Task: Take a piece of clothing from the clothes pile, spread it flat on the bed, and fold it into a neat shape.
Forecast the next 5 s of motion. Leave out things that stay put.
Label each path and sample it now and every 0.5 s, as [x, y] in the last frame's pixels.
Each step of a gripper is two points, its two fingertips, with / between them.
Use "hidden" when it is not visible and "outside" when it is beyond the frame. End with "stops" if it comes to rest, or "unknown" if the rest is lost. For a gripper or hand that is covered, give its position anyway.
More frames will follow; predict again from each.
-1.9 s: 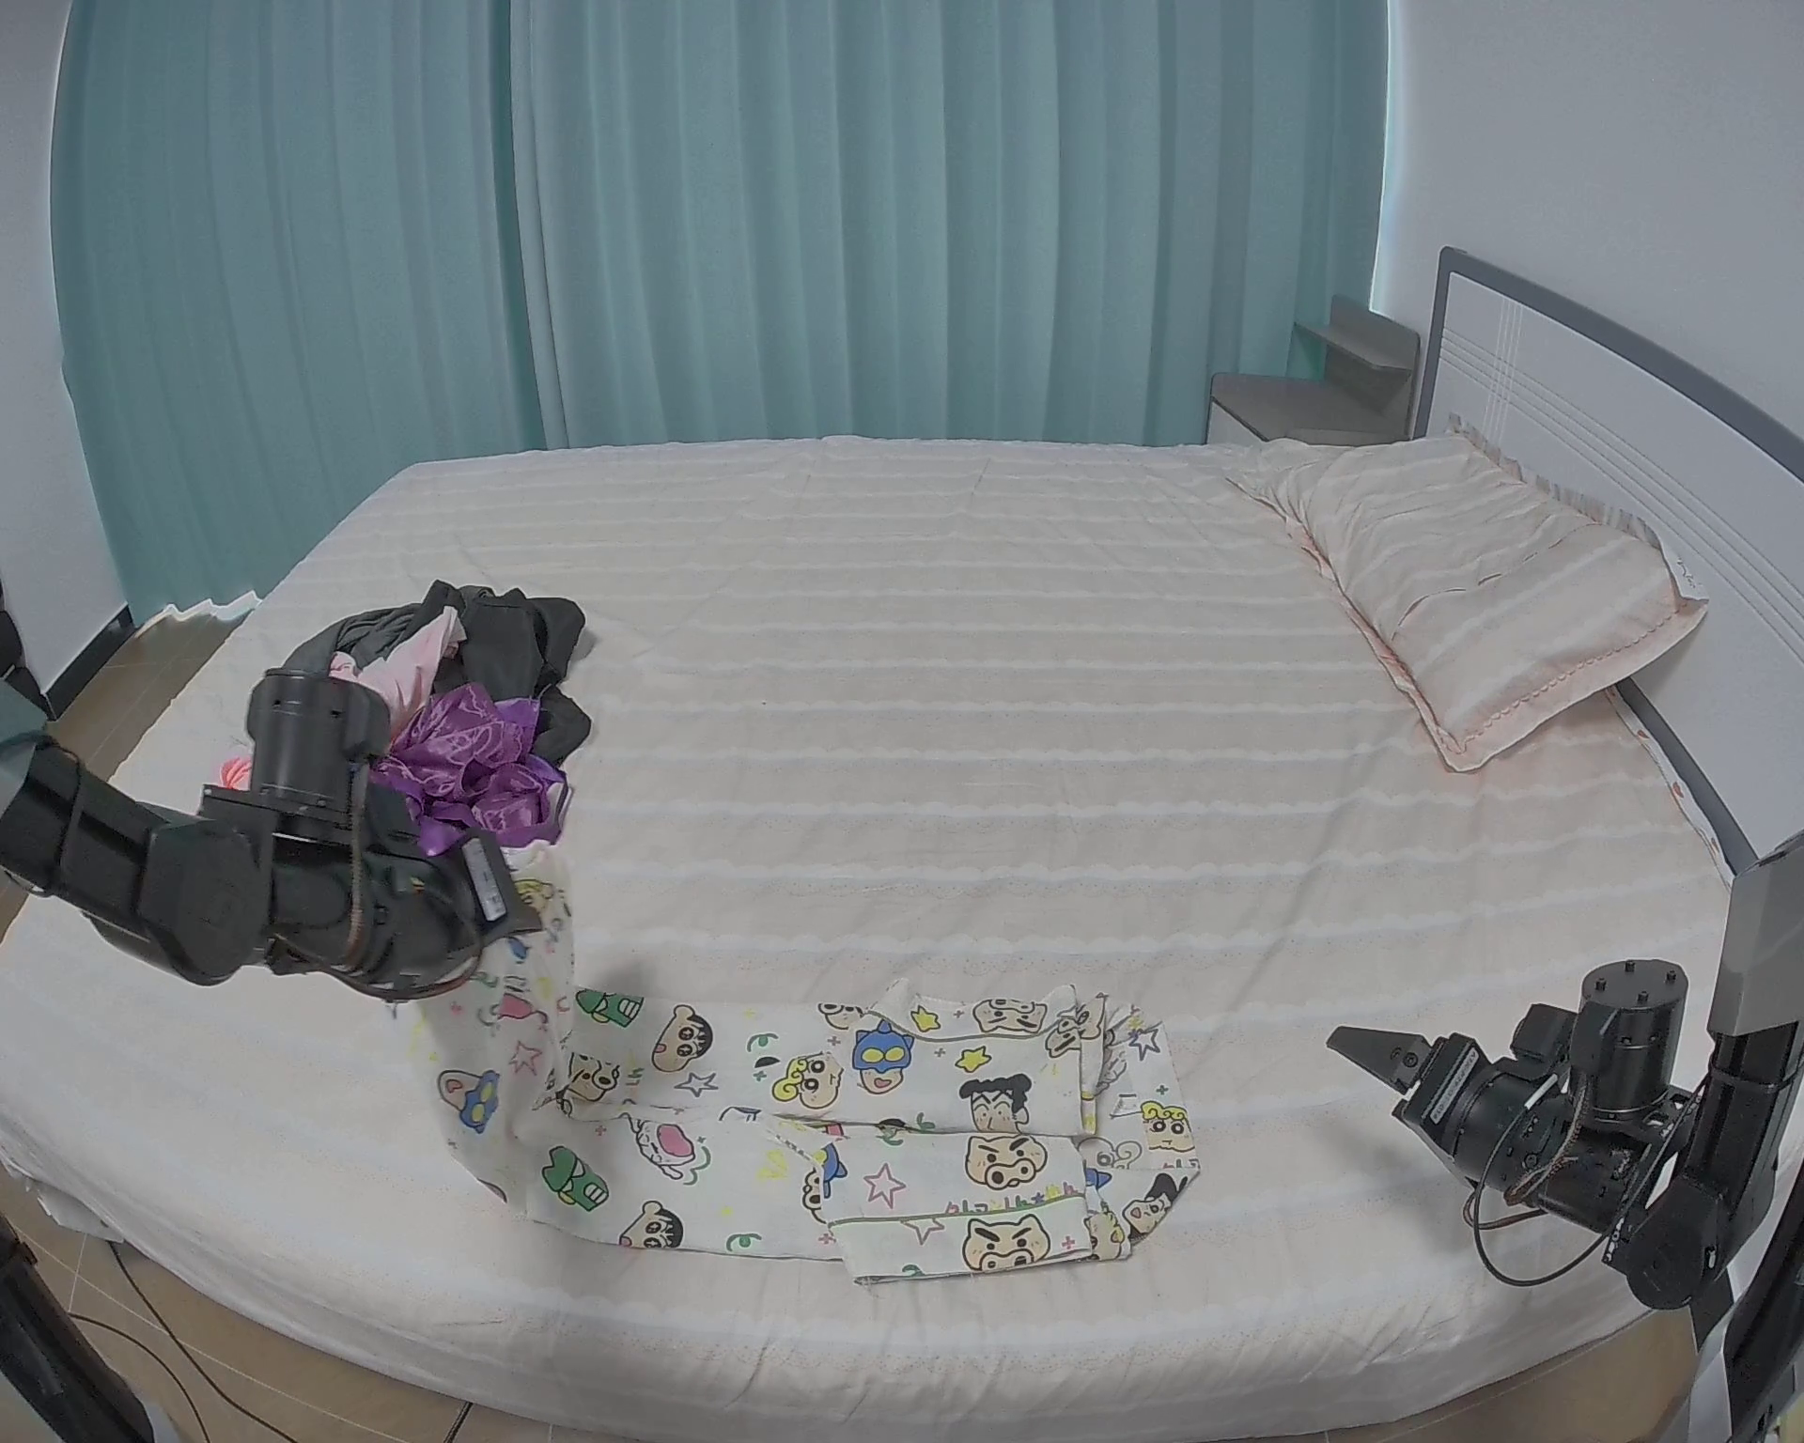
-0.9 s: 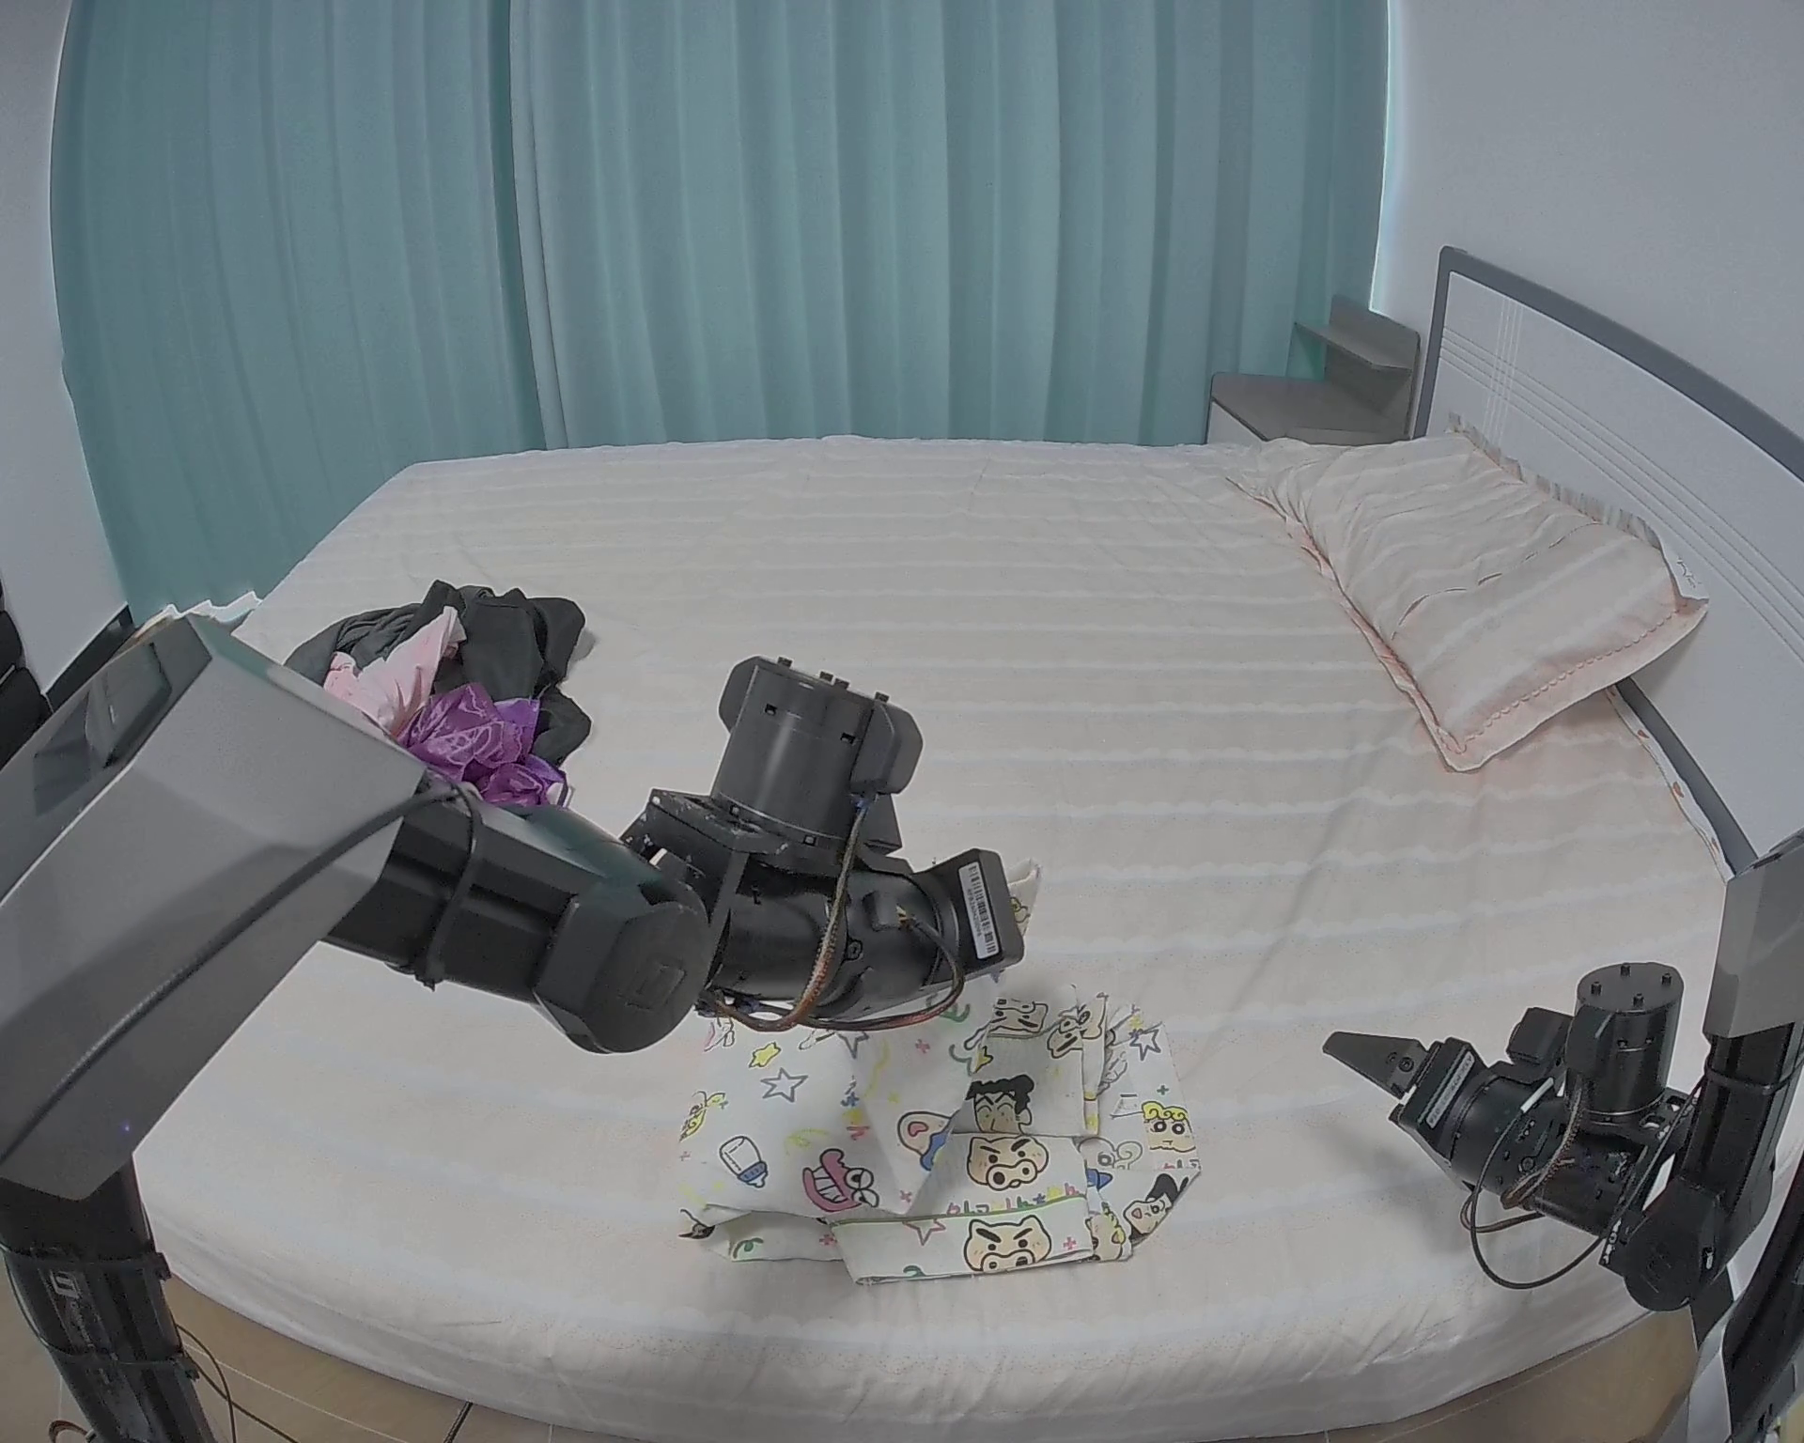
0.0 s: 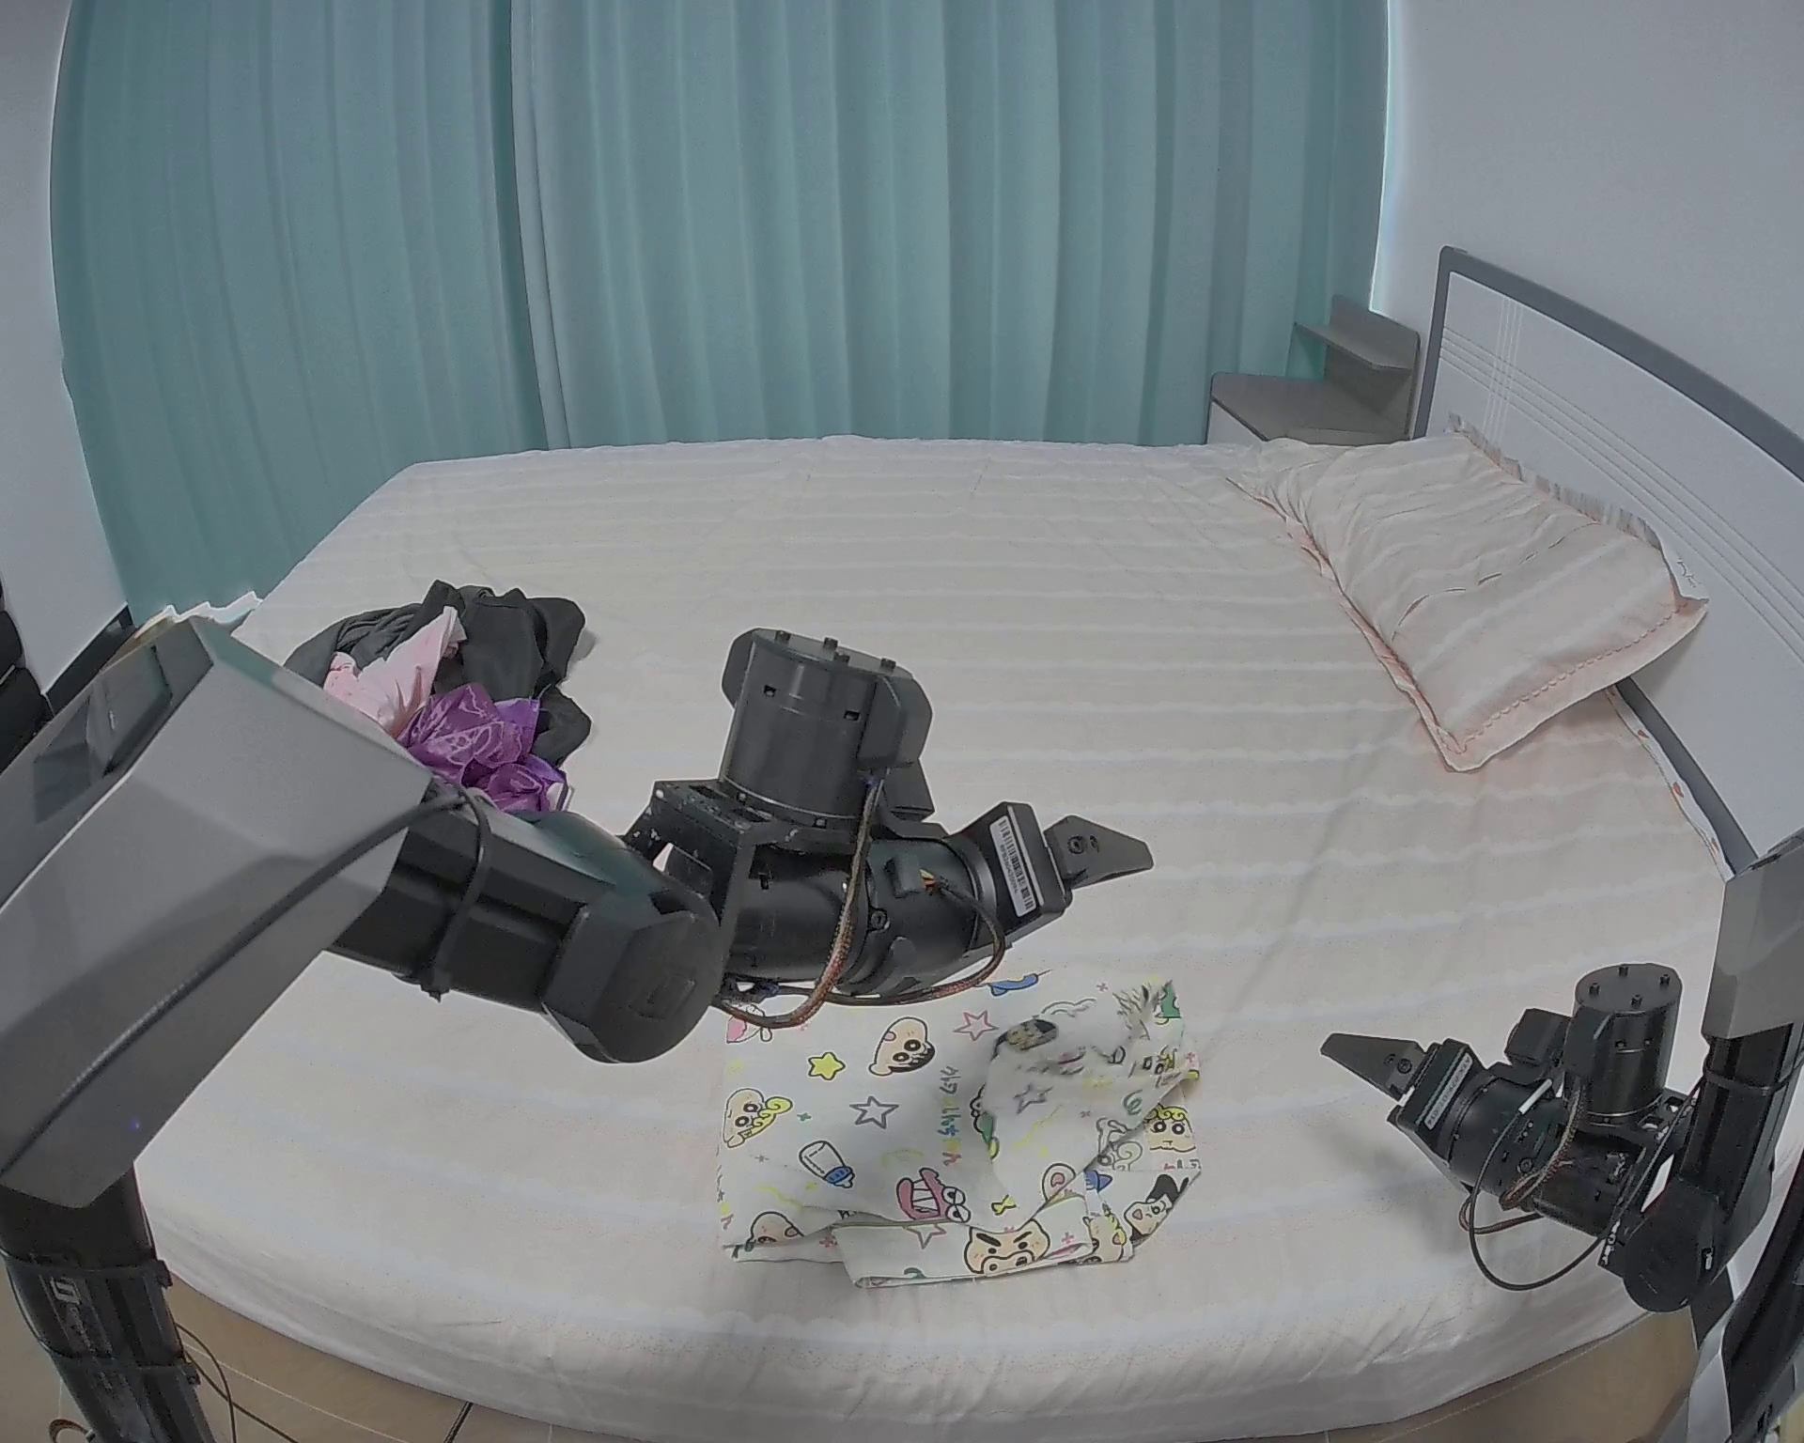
white cartoon-print garment: [956, 1125] [959, 1123] [963, 1122] [960, 1102] [958, 1077] [986, 1079] [1021, 1086] [1056, 1092] stops
robot's left gripper: [1005, 935]/[1139, 860] [849, 1036]/[968, 942] [693, 1100]/[776, 966] [700, 1110]/[775, 973] [697, 1069]/[746, 915] [687, 1078]/[732, 928] [682, 1077]/[718, 931] [685, 1091]/[722, 946] stops
robot's right gripper: [1331, 1045]/[1395, 1113] [1332, 1045]/[1395, 1113] [1324, 1054]/[1390, 1121] [1318, 1066]/[1386, 1130] [1314, 1070]/[1383, 1134] [1307, 1086]/[1378, 1148] [1253, 1102]/[1331, 1157] [1228, 1130]/[1306, 1175] [1286, 1166]/[1289, 1167] [1299, 1161]/[1315, 1171] [1262, 1016]/[1340, 1068]

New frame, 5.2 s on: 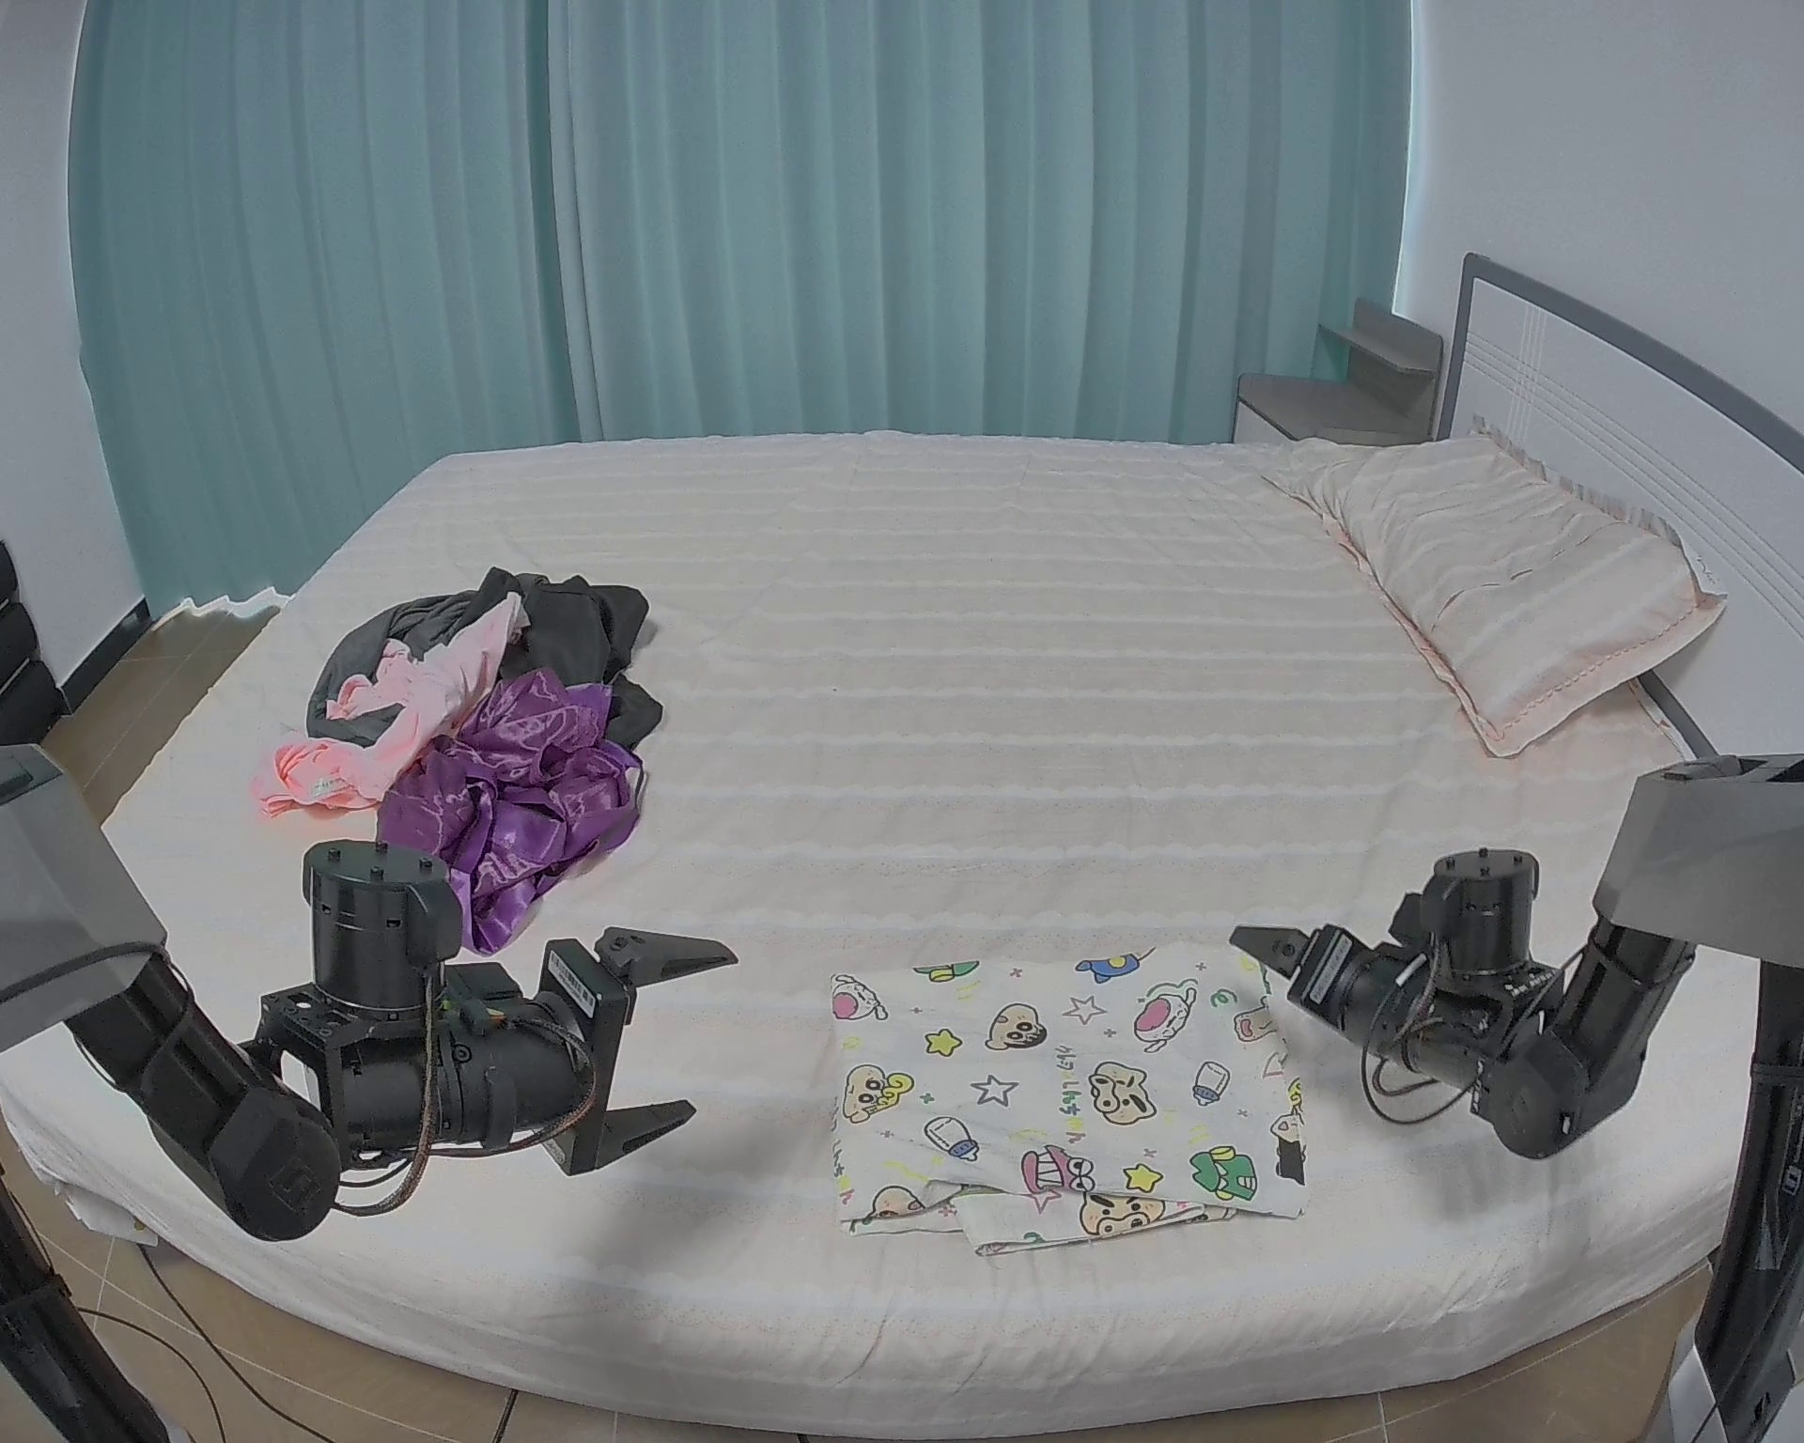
white cartoon-print garment: [1068, 1094] [1070, 1093] [1072, 1092] [1075, 1089] [1074, 1090] [1081, 1147] [1060, 1172] [1032, 1187] stops
robot's left gripper: [690, 1102]/[729, 958] [691, 1103]/[730, 959] [691, 1103]/[730, 959] [692, 1106]/[731, 963] [690, 1105]/[729, 961] [693, 1104]/[732, 963] [726, 1149]/[774, 1012] [700, 1164]/[786, 1069] [712, 1211]/[829, 1160] [755, 1211]/[875, 1164] [816, 1187]/[833, 1181]
robot's right gripper: [1239, 936]/[1318, 992] [1190, 927]/[1271, 975] [1235, 957]/[1238, 958] [1261, 934]/[1265, 936] [1238, 916]/[1317, 970] [1268, 971]/[1348, 1029] [1265, 1005]/[1349, 1055] [1237, 1069]/[1325, 1107] [1169, 1124]/[1261, 1149] [1143, 1162]/[1236, 1180] [1174, 1181]/[1187, 1183]

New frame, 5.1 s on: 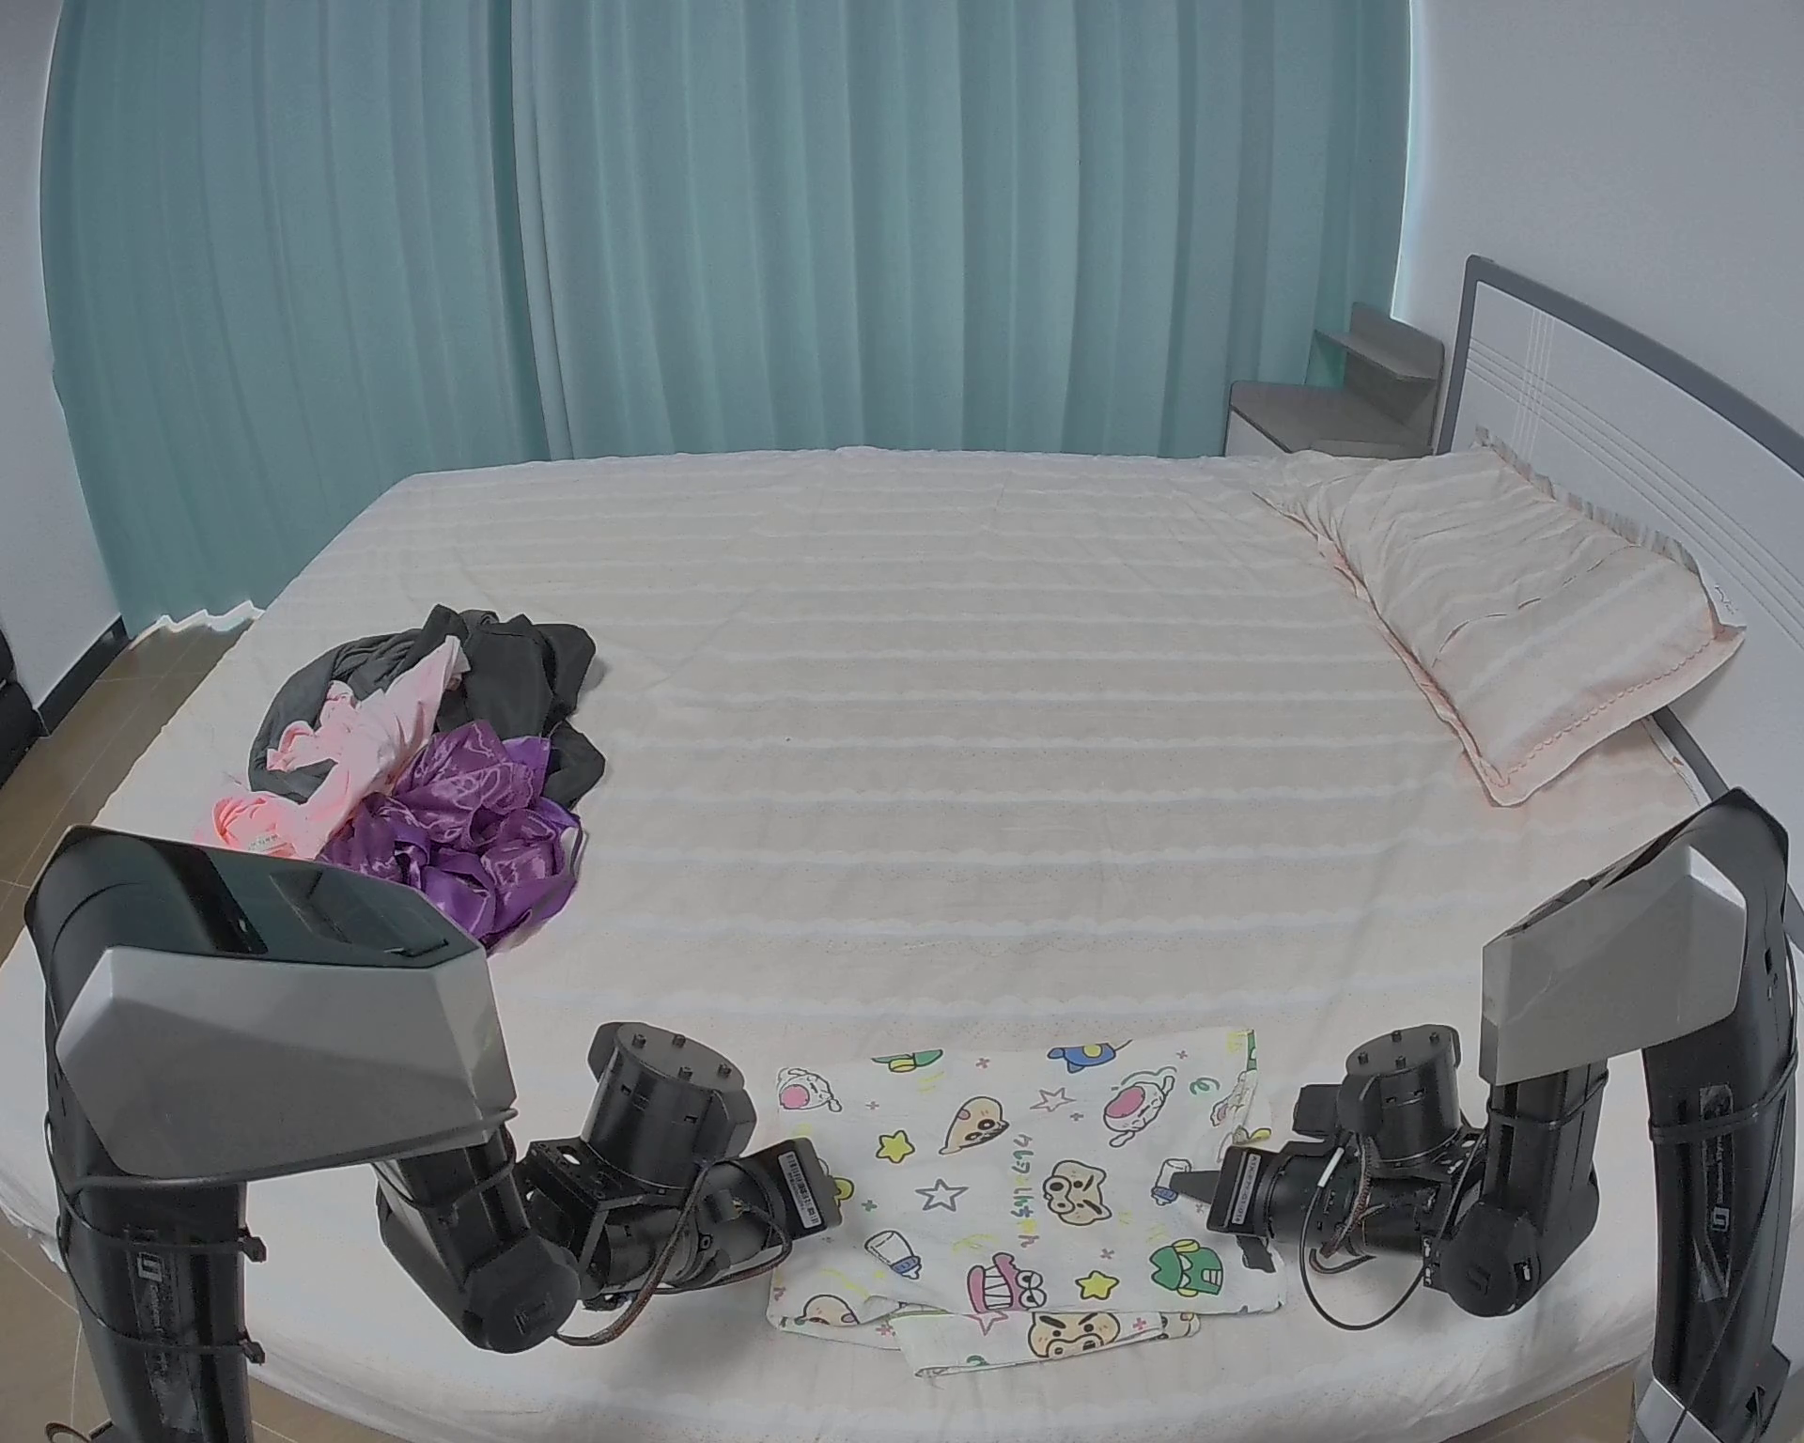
robot's left gripper: [820, 1186]/[828, 1183] [806, 1189]/[814, 1186] [805, 1181]/[813, 1177] [791, 1159]/[798, 1155] [782, 1158]/[788, 1154] [777, 1159]/[784, 1155] [770, 1159]/[777, 1155] [767, 1158]/[774, 1153] [754, 1169]/[780, 1152] [694, 1180]/[786, 1101] [664, 1168]/[743, 1079]
robot's right gripper: [1177, 1178]/[1183, 1180] [1179, 1176]/[1185, 1177] [1179, 1176]/[1185, 1177] [1176, 1158]/[1182, 1159] [1172, 1158]/[1178, 1159] [1172, 1155]/[1178, 1157] [1173, 1151]/[1178, 1152] [1174, 1150]/[1180, 1151] [1177, 1150]/[1199, 1154] [1172, 1155]/[1265, 1171] [1173, 1264]/[1254, 1263]

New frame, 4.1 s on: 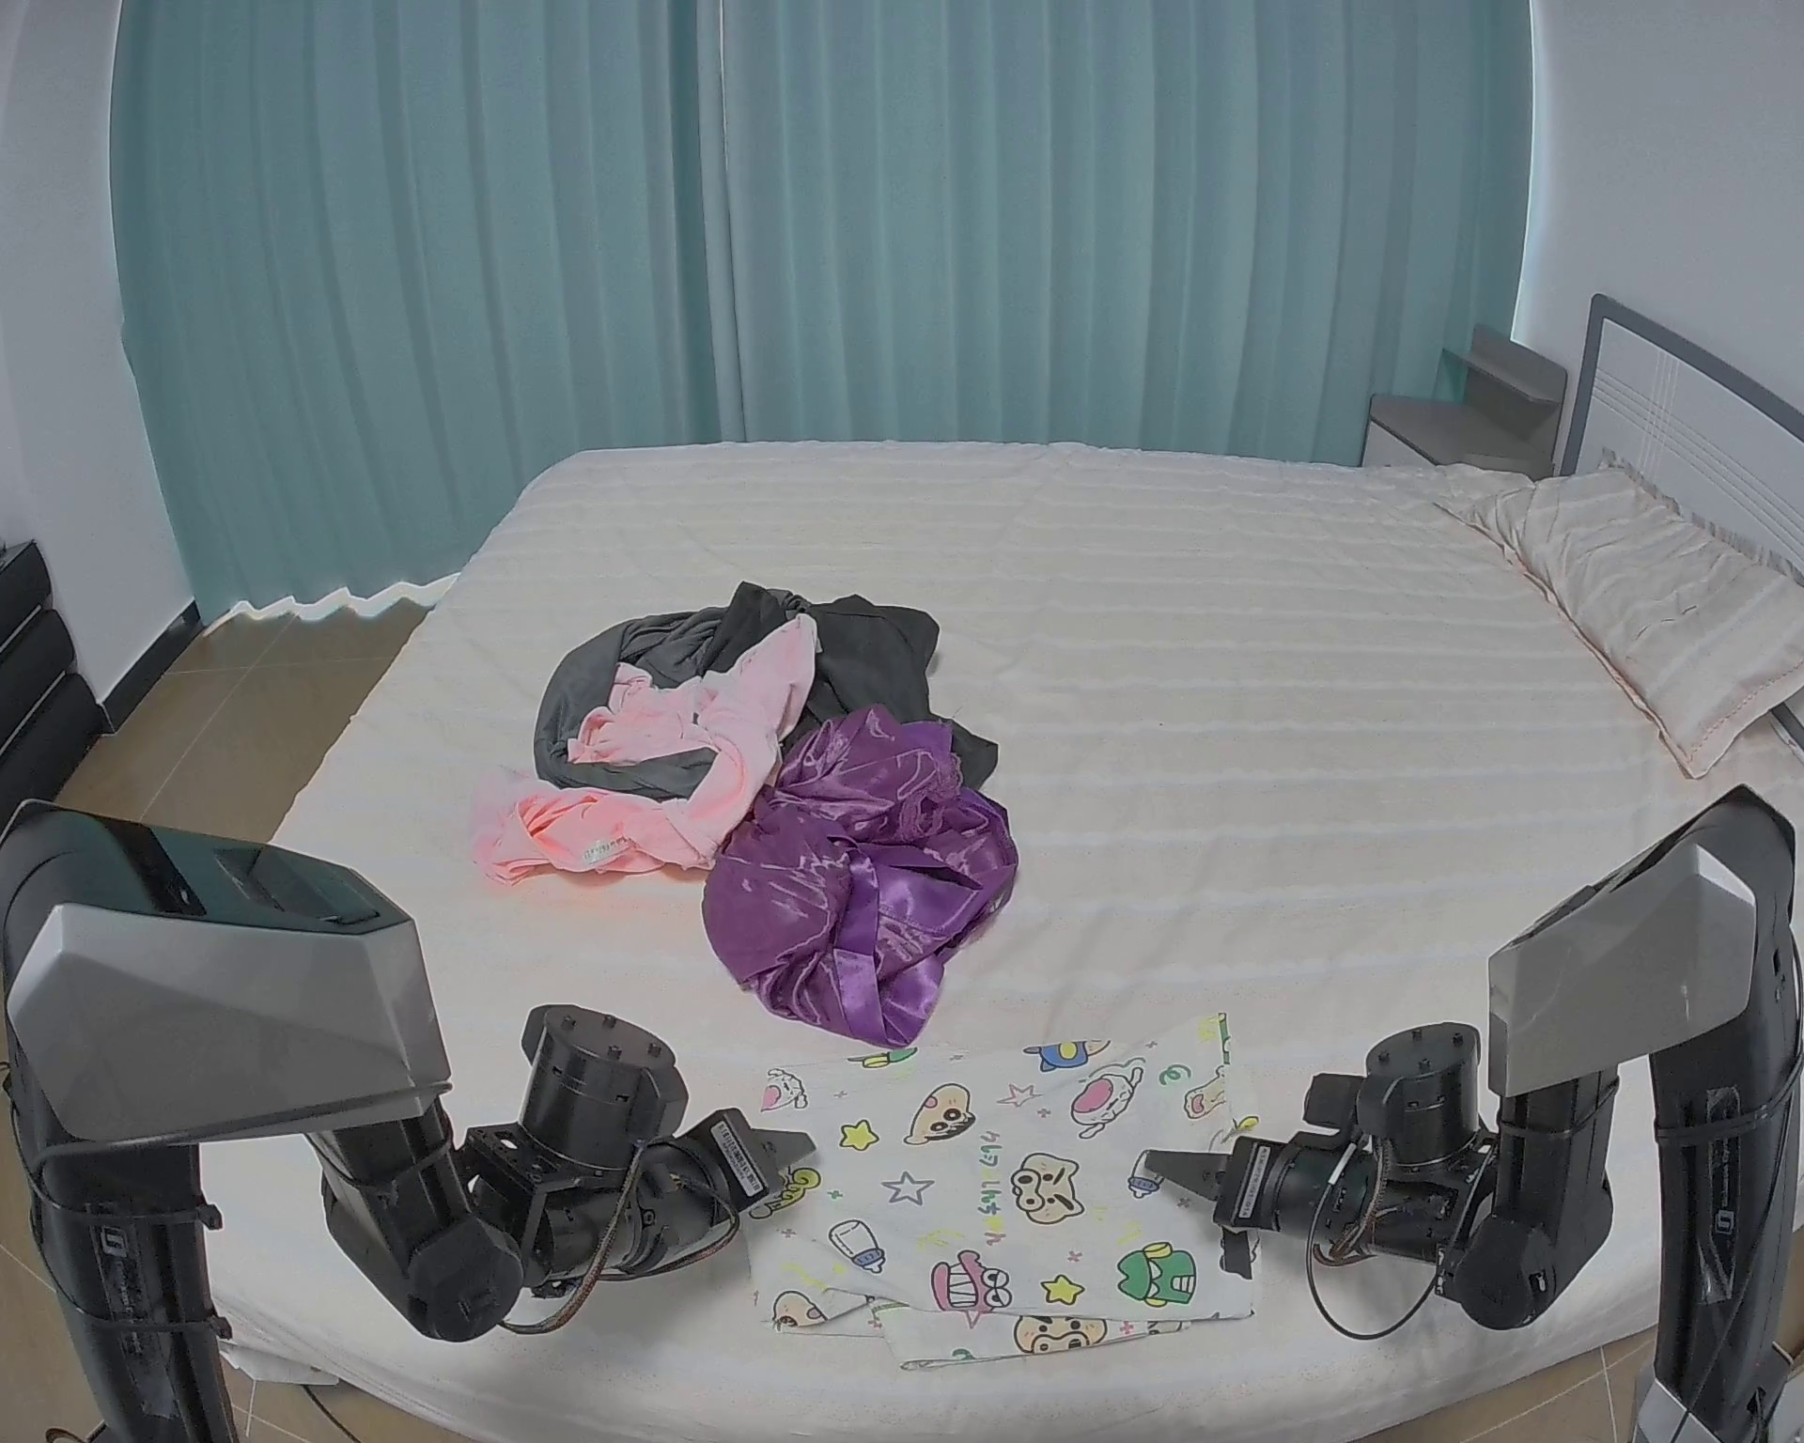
robot's left gripper: [736, 1184]/[801, 1142] [687, 1177]/[774, 1093] [662, 1169]/[741, 1079] [661, 1170]/[740, 1080] [663, 1169]/[742, 1079] [664, 1170]/[743, 1080] [666, 1171]/[745, 1082] [666, 1172]/[745, 1084] [666, 1174]/[745, 1085] [660, 1159]/[737, 1069] [483, 936]/[549, 830]
robot's right gripper: [1159, 1153]/[1215, 1162] [1184, 1173]/[1277, 1188] [1188, 1274]/[1231, 1273] [1242, 1294]/[1246, 1294] [1233, 1286]/[1286, 1283] [1206, 1110]/[1302, 1125] [1150, 1014]/[1245, 1043] [1190, 1043]/[1205, 1048] [1228, 1032]/[1232, 1033] [1227, 972]/[1316, 1014] [1418, 856]/[1494, 916]

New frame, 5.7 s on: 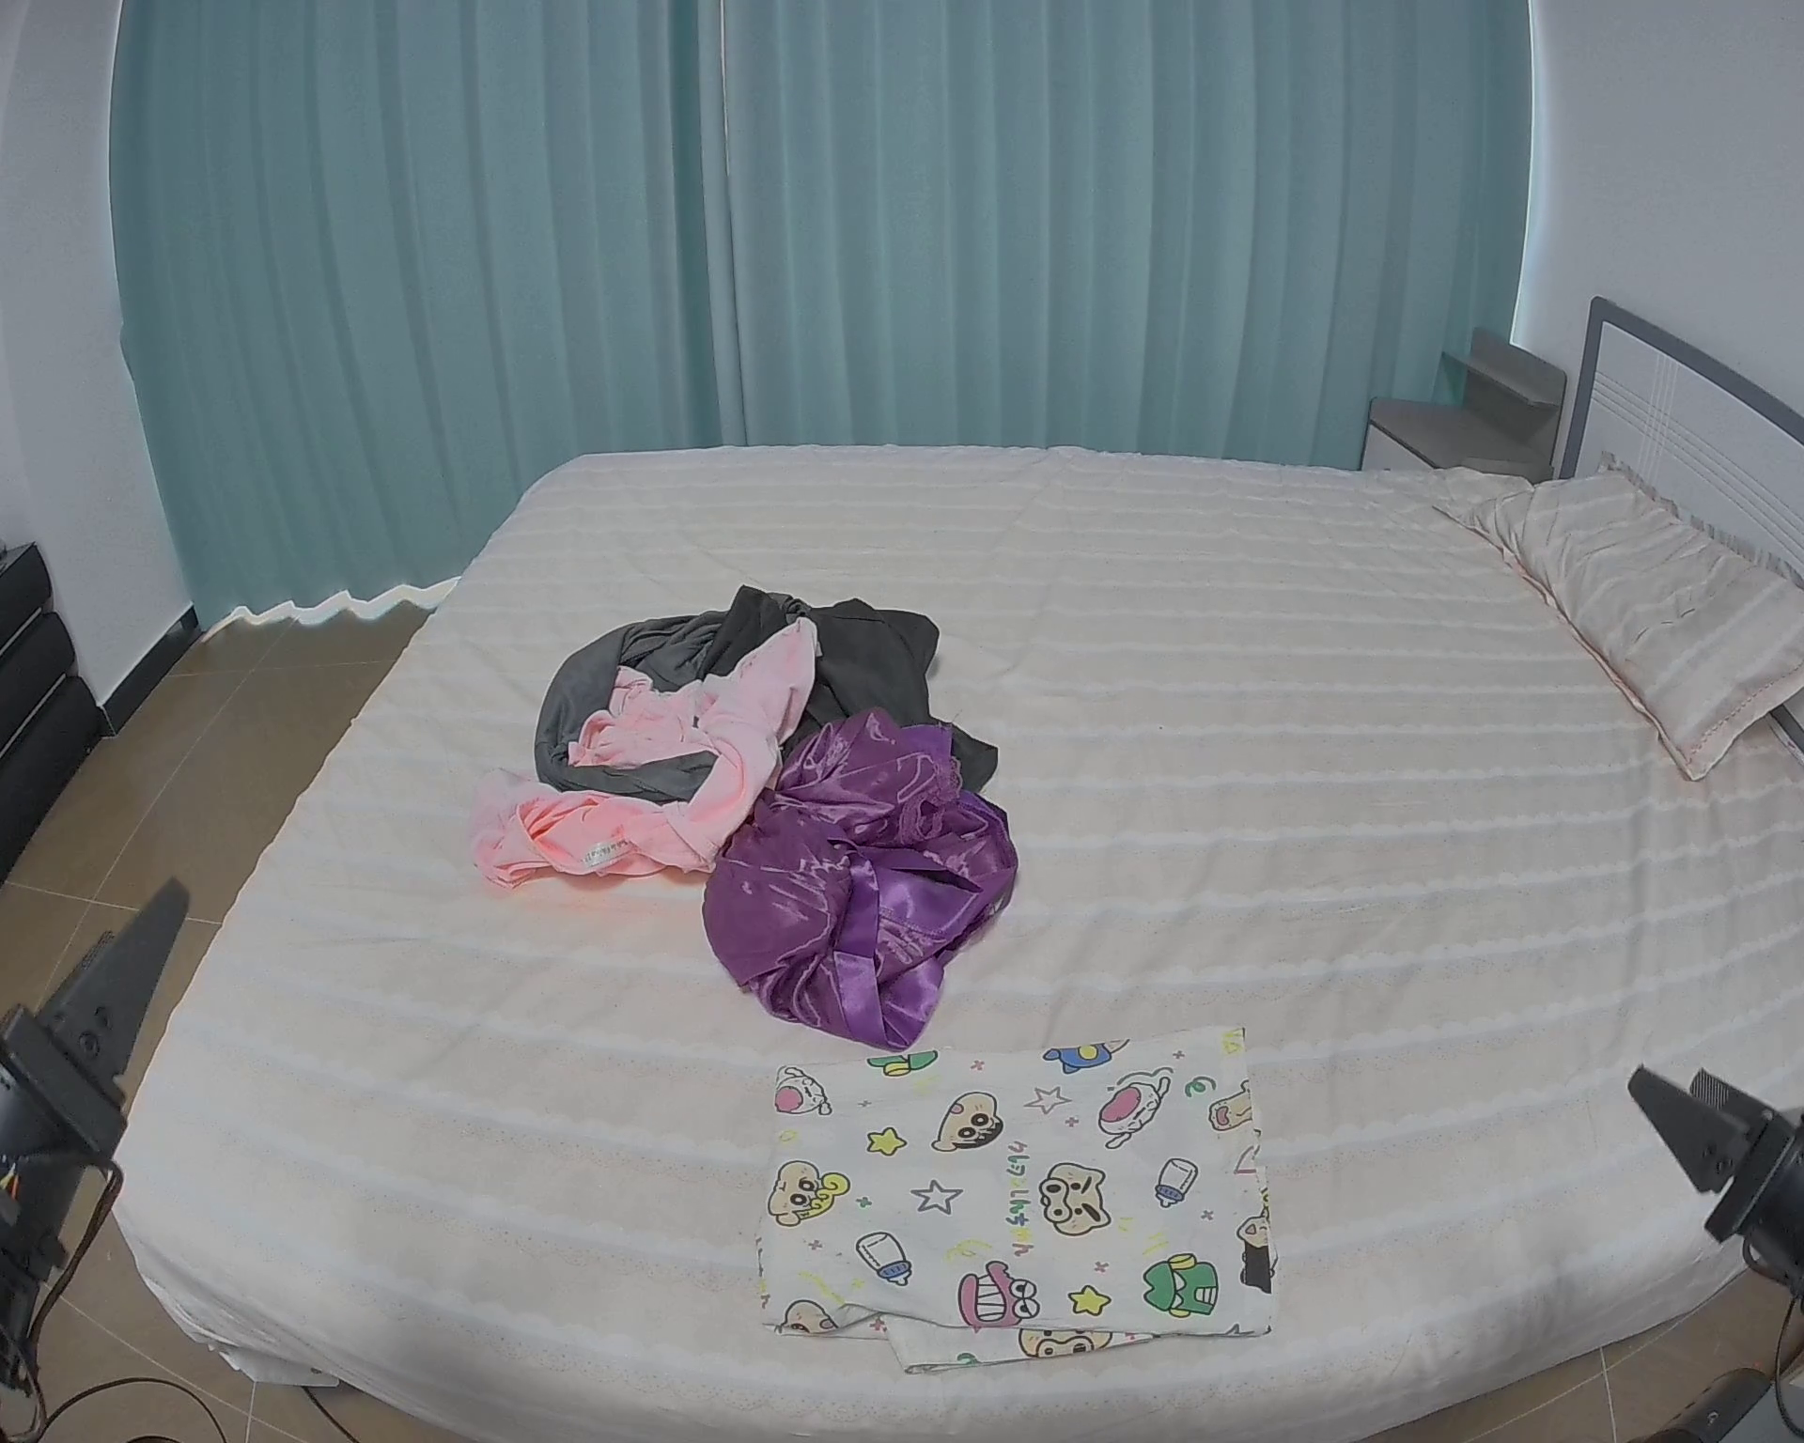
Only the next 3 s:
robot's left gripper: [115, 942]/[180, 895] outside/[70, 1105] outside/[25, 1095] [32, 1167]/[147, 1202] [98, 1186]/[225, 1266] stops
robot's right gripper: [1637, 1075]/[1696, 1080] [1684, 1239]/[1764, 1182] [1722, 1201]/outside [1704, 1209]/[1801, 1145] [1673, 1248]/[1768, 1164] [1693, 1223]/[1774, 1164] [1694, 1222]/[1774, 1164]

